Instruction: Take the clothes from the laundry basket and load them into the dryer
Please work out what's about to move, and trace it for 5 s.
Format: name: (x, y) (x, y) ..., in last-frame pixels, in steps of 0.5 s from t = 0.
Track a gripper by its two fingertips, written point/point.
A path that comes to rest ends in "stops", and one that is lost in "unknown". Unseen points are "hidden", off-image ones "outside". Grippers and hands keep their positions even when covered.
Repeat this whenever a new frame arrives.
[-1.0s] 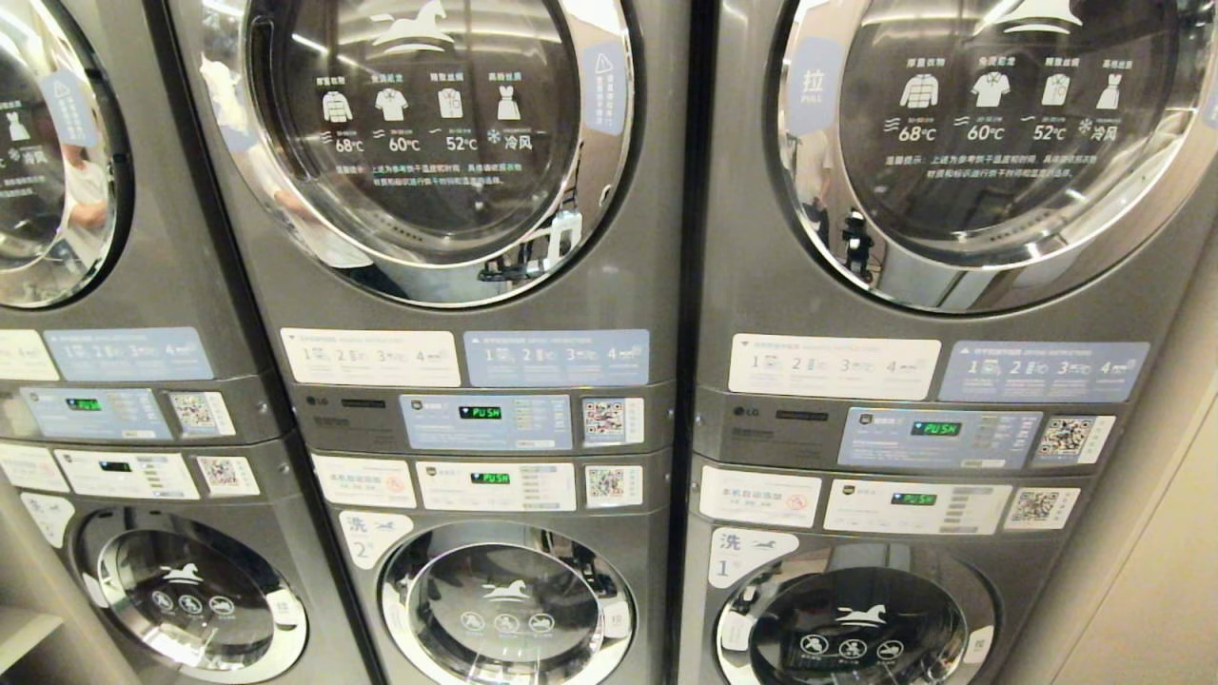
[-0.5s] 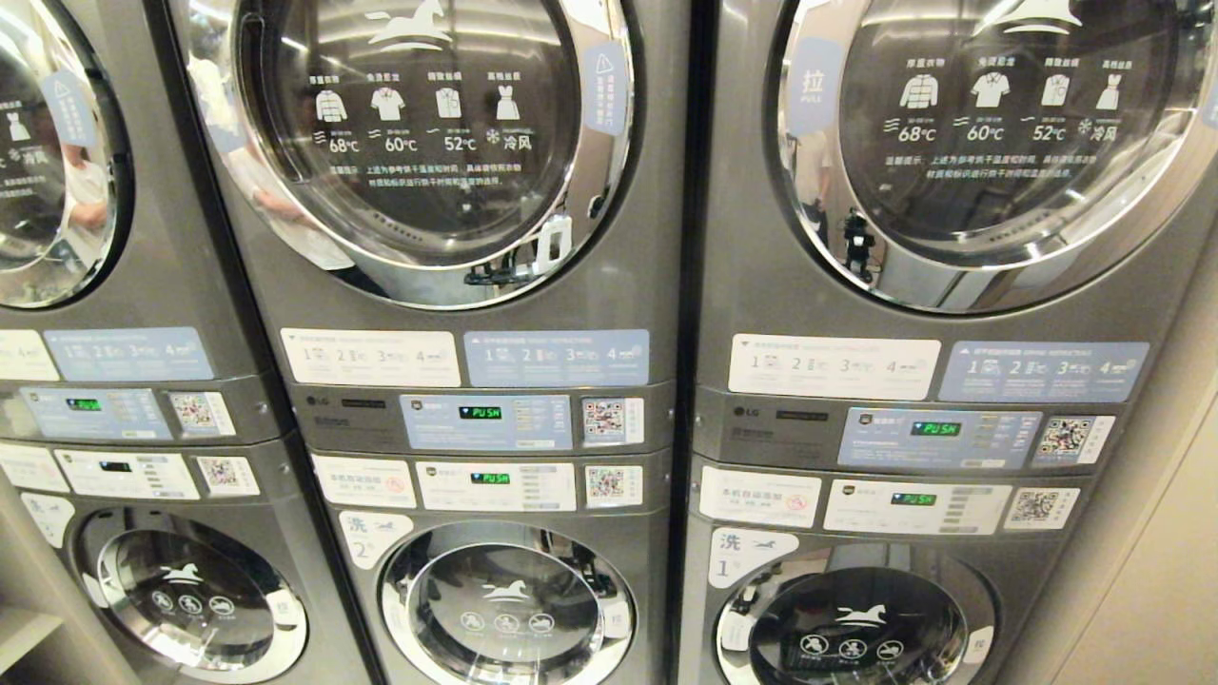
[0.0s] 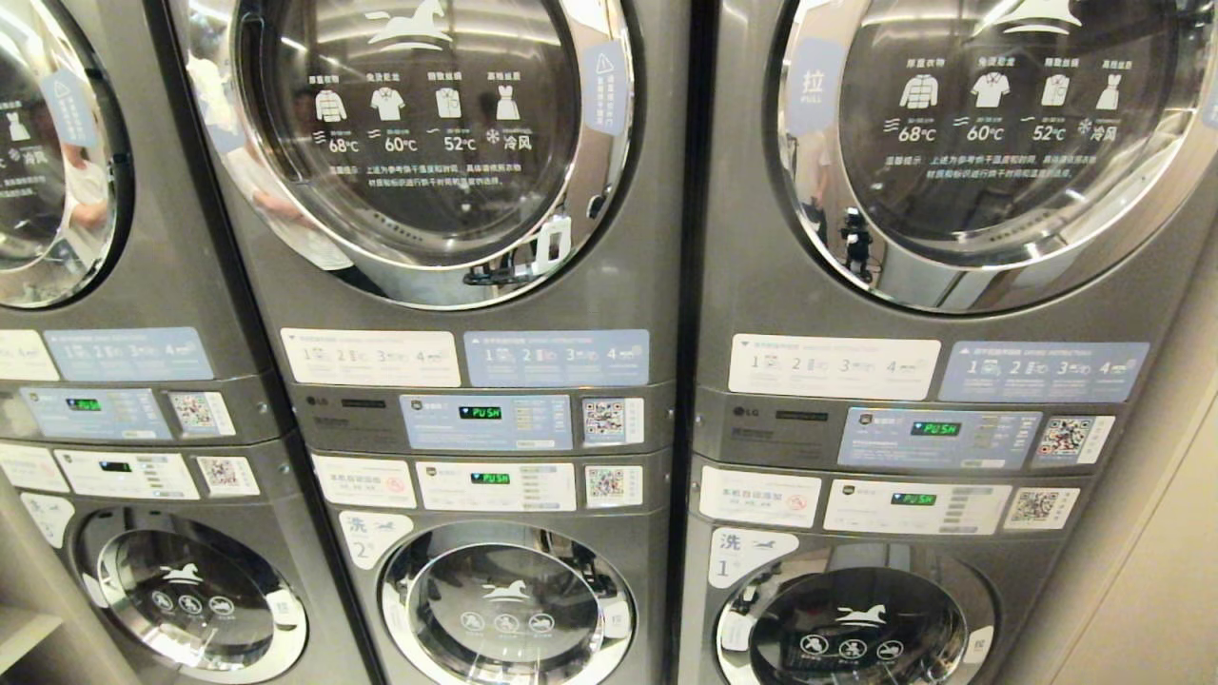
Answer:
round chrome-rimmed dryer door: (411, 122) (411, 122) (402, 124) (379, 130) (353, 136) (359, 139) (449, 139) (503, 139) (518, 139) stops

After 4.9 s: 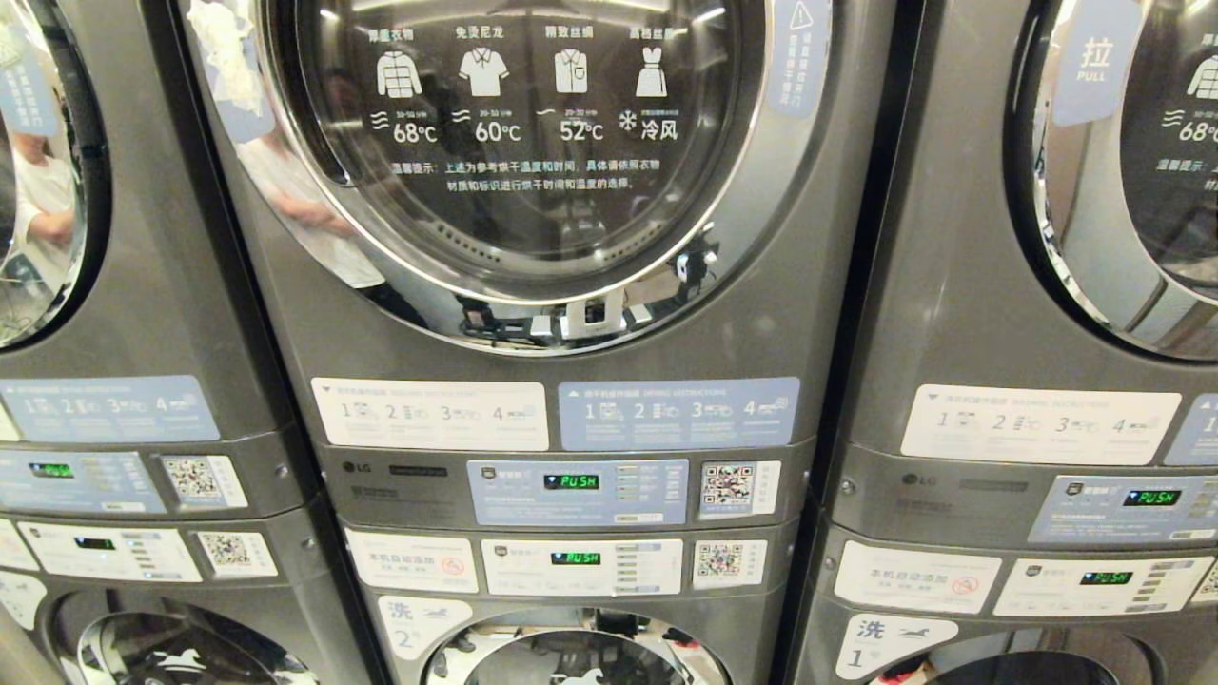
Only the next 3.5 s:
left gripper: outside (173, 38)/(154, 97) (213, 55)/(200, 103) (251, 71)/(241, 113) (268, 80)/(261, 120) outside outside outside

